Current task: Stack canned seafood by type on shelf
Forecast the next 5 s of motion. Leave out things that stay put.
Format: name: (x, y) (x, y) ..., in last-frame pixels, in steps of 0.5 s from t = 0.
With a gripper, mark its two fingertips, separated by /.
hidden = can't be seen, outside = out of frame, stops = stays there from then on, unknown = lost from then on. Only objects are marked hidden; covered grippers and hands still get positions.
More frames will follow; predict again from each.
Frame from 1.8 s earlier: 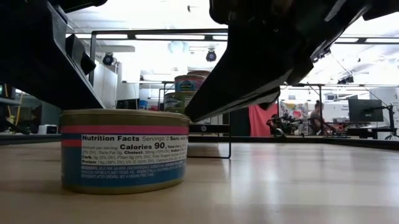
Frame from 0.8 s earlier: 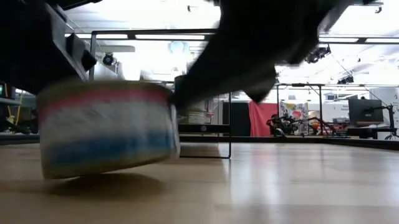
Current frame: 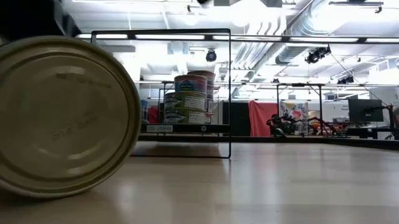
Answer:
pink and blue salmon can: (55, 117) (55, 117) (61, 118) (69, 119) (75, 119) (74, 119) (73, 119) (73, 119) (107, 67) (273, 24) (327, 23)
robot's left gripper: (86, 73)/(86, 73) outside outside outside outside outside outside outside outside outside outside
robot's right gripper: outside outside (82, 17)/(73, 39) (88, 63)/(78, 75) (62, 48)/(64, 62) (144, 42)/(101, 45) (135, 74)/(90, 66) (126, 109)/(84, 93) (128, 92)/(100, 84) outside outside

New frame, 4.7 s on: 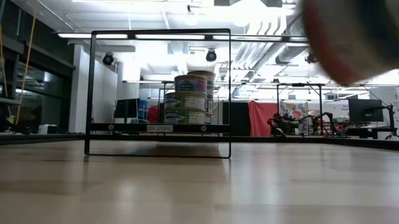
pink and blue salmon can: (369, 19) (299, 26) (229, 33) (198, 55) (188, 61) (190, 61) (190, 61) (186, 62) (187, 63) stops
robot's right gripper: outside/(331, 9) (390, 22)/(374, 34) (239, 31)/(236, 26) (201, 55)/(199, 44) (193, 65)/(191, 54) (194, 63)/(193, 53) (193, 64)/(193, 54) (193, 67)/(192, 53) (199, 71)/(198, 56) (201, 75)/(202, 63) (201, 68)/(204, 60)

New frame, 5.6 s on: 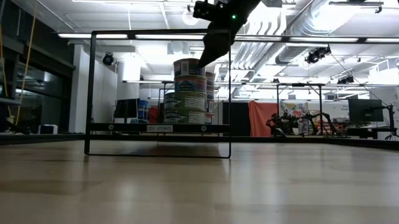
robot's left gripper: outside outside outside outside outside outside outside outside (90, 22)/(90, 22) (87, 35)/(87, 35) (91, 38)/(91, 38)
robot's right gripper: (199, 68)/(203, 61) (199, 68)/(203, 61) (198, 67)/(203, 61) (198, 67)/(203, 62) (198, 67)/(204, 63) (201, 57)/(206, 61) (228, 41)/(229, 53) (258, 16)/(259, 39) outside/(265, 20) outside/(267, 18) outside/(268, 18)

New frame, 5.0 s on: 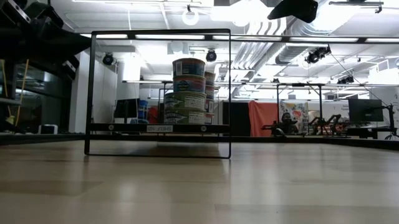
robot's left gripper: (91, 38)/(91, 38) (96, 47)/(96, 47) (96, 49)/(96, 49) (96, 49)/(96, 49) (96, 49)/(96, 49) (96, 49)/(96, 49) (96, 49)/(96, 49) (96, 49)/(96, 49) (96, 46)/(96, 46) stops
robot's right gripper: outside/(268, 18) outside/(266, 16) outside/(290, 13) (333, 7)/(315, 35) (331, 45)/(314, 63) (331, 51)/(313, 60) stops

